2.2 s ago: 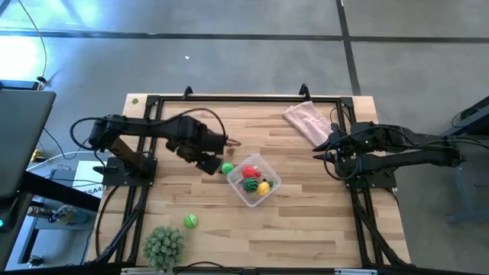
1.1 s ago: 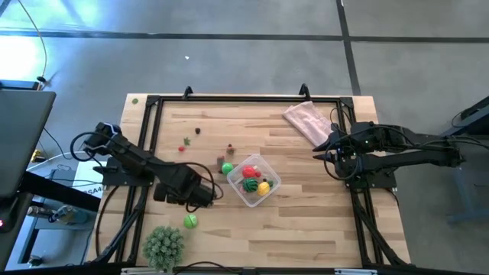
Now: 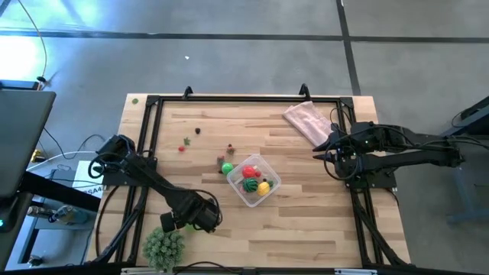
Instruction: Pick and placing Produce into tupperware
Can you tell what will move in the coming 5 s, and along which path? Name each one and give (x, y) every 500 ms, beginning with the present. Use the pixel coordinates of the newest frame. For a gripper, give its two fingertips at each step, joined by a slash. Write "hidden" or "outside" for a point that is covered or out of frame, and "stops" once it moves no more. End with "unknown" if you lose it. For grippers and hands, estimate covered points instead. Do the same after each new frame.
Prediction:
robot's left gripper: (186, 223)/(194, 220) (186, 222)/(195, 219) (182, 223)/(196, 219) (183, 226)/(198, 222) (183, 225)/(197, 222) (183, 227)/(197, 223) (184, 226)/(195, 223) (184, 226)/(195, 223) (189, 219)/(200, 216) (207, 192)/(218, 189) (231, 162)/(242, 163)

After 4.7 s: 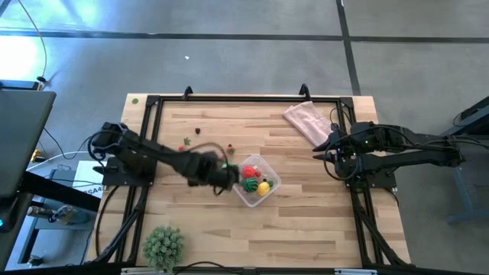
robot's left gripper: (217, 178)/(228, 177) (240, 160)/(251, 162) (251, 166)/(261, 171) (250, 169)/(260, 174) (251, 167)/(263, 174) (249, 161)/(261, 168) (233, 155)/(246, 161) (227, 155)/(241, 156) (220, 159)/(233, 159) (214, 160)/(227, 160) (220, 163)/(233, 161)

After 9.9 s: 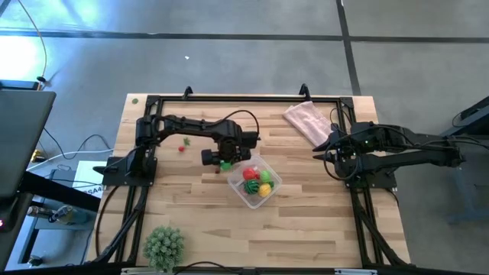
round green toy fruit: (225, 163) (239, 159) (246, 157) hidden hidden (255, 168) stops
robot's left gripper: (221, 165)/(230, 164) (230, 150)/(240, 149) (244, 166)/(254, 167) (249, 169)/(259, 171) (250, 169)/(262, 172) (248, 169)/(263, 172) (238, 157)/(251, 160) (232, 143)/(240, 148) (240, 140)/(245, 146) (234, 135)/(237, 142) (232, 142)/(234, 149)

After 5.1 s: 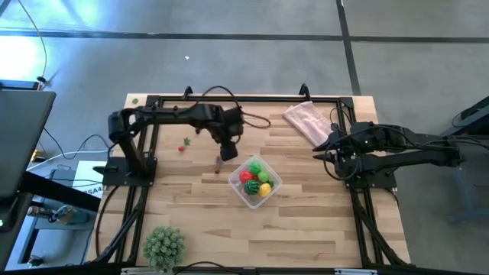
robot's left gripper: (230, 143)/(232, 149) (232, 142)/(232, 149) (230, 145)/(229, 151) (230, 143)/(229, 150) (231, 142)/(229, 154) (232, 145)/(230, 156) (232, 147)/(231, 156) (232, 148)/(231, 156) (232, 149)/(231, 155) (237, 143)/(237, 149) (258, 138)/(258, 144)

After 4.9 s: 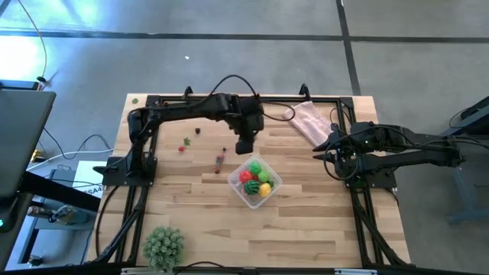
robot's left gripper: (253, 136)/(253, 142) (262, 159)/(261, 166) (255, 170)/(253, 176) (255, 170)/(254, 177) (257, 167)/(254, 178) (251, 164)/(250, 175) (241, 133)/(244, 141) (223, 111)/(228, 116) (200, 124)/(206, 125) (193, 130)/(200, 129) (195, 130)/(202, 129)

